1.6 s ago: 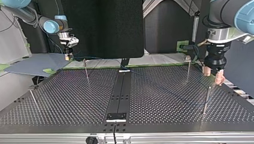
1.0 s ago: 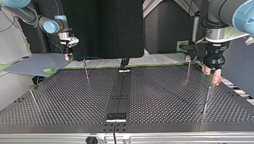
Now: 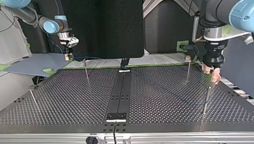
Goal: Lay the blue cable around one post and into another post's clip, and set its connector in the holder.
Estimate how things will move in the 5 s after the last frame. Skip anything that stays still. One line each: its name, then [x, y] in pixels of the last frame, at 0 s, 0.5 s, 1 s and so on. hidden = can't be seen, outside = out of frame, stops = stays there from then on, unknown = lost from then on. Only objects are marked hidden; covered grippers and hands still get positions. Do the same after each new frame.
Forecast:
robot's left gripper: [211, 71] [211, 72] [210, 72] [210, 72] [208, 71] [183, 64] [168, 54] [160, 48] [152, 45] [144, 43] [130, 41]

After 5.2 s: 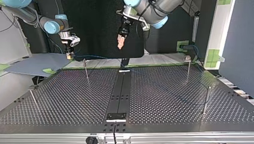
robot's left gripper: [121, 40] [107, 34] [96, 28] [96, 36] [96, 45] [96, 46] [100, 49] [99, 50] [98, 47] [95, 50] [95, 52]

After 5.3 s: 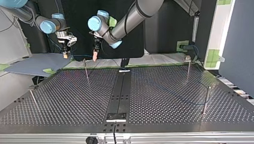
blue cable: [150, 81] [150, 82] [150, 83] [150, 83] [150, 82] [150, 80] [150, 78] [150, 77] [149, 76] stops
robot's left gripper: [95, 54] [96, 58] [98, 59] [101, 61] [102, 62] [100, 61] [101, 58] stops
robot's right gripper: [67, 55] [67, 55] [67, 55] [68, 54] [68, 54] [67, 54] [65, 56] [63, 58] [63, 58] [63, 57] [60, 57]

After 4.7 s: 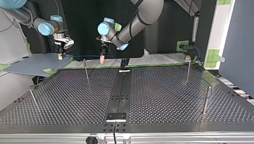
blue cable: [149, 74] [148, 74] [148, 74] [148, 74] [148, 74] [148, 74] [148, 77] [148, 77] [148, 79] stops
robot's left gripper: [102, 59] [100, 59] [101, 58] [101, 60] [102, 58] [102, 61] [103, 64] [104, 64] [104, 68] [106, 70] [104, 68]
robot's right gripper: [62, 57] [59, 57] [59, 57] [59, 58] [59, 58] [58, 58] [58, 60] [60, 60] [58, 62] stops

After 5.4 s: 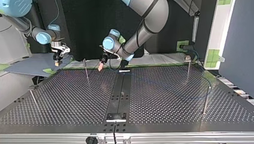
robot's left gripper: [101, 64] [99, 58] [98, 57] [95, 54] [95, 53] [95, 53] [95, 53] [96, 53] [98, 56] [102, 58] [105, 54]

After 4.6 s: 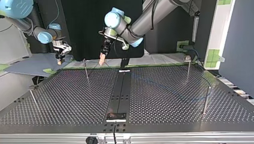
robot's left gripper: [102, 58] [106, 53] [115, 53] [128, 58] [145, 61] [164, 57] [171, 53] [183, 60] [194, 64] [200, 73] [205, 78]

